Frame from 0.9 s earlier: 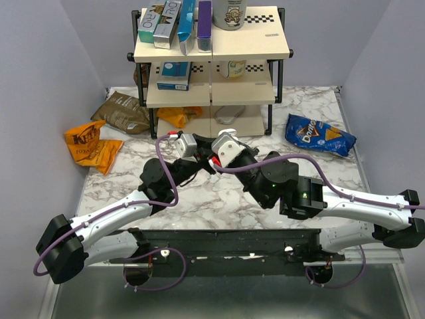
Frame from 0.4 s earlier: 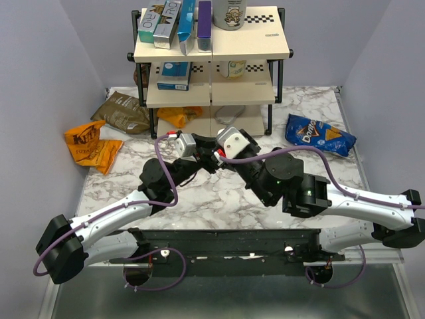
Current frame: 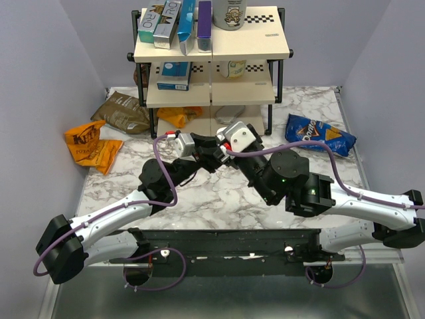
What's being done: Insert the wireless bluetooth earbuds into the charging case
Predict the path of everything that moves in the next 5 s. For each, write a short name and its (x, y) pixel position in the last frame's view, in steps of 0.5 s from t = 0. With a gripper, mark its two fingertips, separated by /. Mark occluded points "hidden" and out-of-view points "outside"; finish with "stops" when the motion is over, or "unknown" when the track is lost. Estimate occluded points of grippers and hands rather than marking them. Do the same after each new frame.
white charging case: (225, 136) (224, 135) (223, 134) (223, 133) (222, 133) (222, 133) (222, 133) (222, 133) (221, 133) (220, 136) (219, 143)
white earbud: hidden hidden hidden hidden (227, 135) (226, 136) (226, 136) (226, 136) (225, 136) (224, 139) (224, 145)
robot's left gripper: (233, 137)/(237, 142) (232, 136)/(236, 141) (231, 135)/(235, 141) (231, 135)/(235, 141) (230, 135)/(234, 140) (230, 135)/(233, 140) (230, 135)/(233, 140) (230, 135)/(233, 140) (230, 135)/(233, 140) (228, 134)/(232, 140) (226, 148)/(229, 154)
robot's right gripper: (216, 135)/(230, 123) (219, 139)/(239, 123) (215, 139)/(234, 124) (219, 138)/(239, 122) (224, 135)/(244, 120) (230, 130)/(251, 117) (225, 133)/(246, 119) (222, 135)/(243, 120) (218, 134)/(239, 119) (223, 132)/(244, 118) (255, 107)/(255, 107)

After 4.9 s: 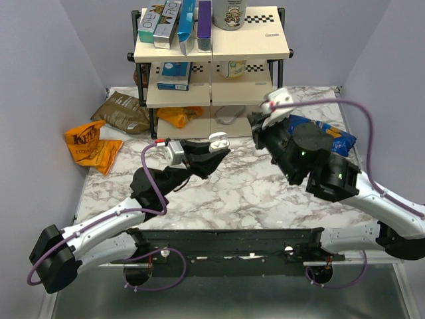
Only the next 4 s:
white charging case: (218, 142) (223, 156) (224, 163) (226, 158) hidden hidden hidden (237, 162) (237, 162)
white earbud: (223, 144) (227, 159) hidden hidden hidden hidden hidden hidden hidden
robot's left gripper: (226, 142)/(230, 147) (231, 164)/(232, 171) (232, 163)/(233, 171) (231, 152)/(233, 158) (232, 161)/(236, 162) (235, 168)/(239, 167) (233, 166)/(240, 165) (214, 165)/(223, 164) (185, 162)/(199, 159)
robot's right gripper: (248, 114)/(252, 112) (226, 129)/(226, 129) (221, 147)/(221, 147) (242, 140)/(243, 139) (252, 155)/(263, 152) (253, 158)/(263, 155) (253, 157)/(264, 155) (254, 160)/(265, 157) (252, 168)/(263, 166)

